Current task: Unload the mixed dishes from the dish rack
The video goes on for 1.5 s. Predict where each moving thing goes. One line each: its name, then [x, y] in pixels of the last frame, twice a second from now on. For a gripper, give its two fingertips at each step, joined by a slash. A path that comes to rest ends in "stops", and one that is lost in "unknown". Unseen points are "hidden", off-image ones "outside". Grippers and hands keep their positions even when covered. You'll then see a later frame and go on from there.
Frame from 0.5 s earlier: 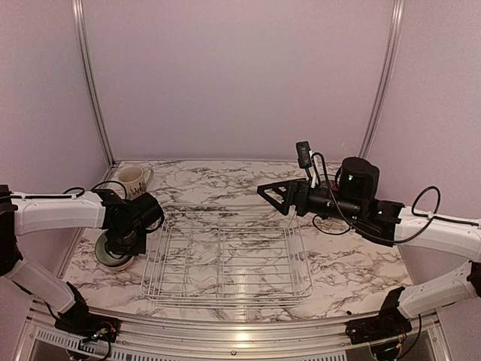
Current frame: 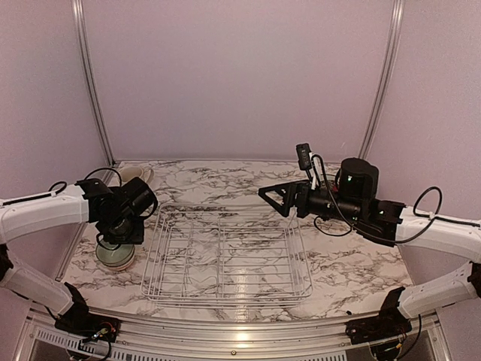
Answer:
robot's left gripper: [123, 237]/[136, 237] [112, 209]/[134, 206] [76, 149]/[98, 133] [54, 129]/[69, 110]
robot's right gripper: [260, 191]/[275, 187] [270, 177]/[290, 173] [325, 149]/[357, 149] [396, 119]/[425, 130]

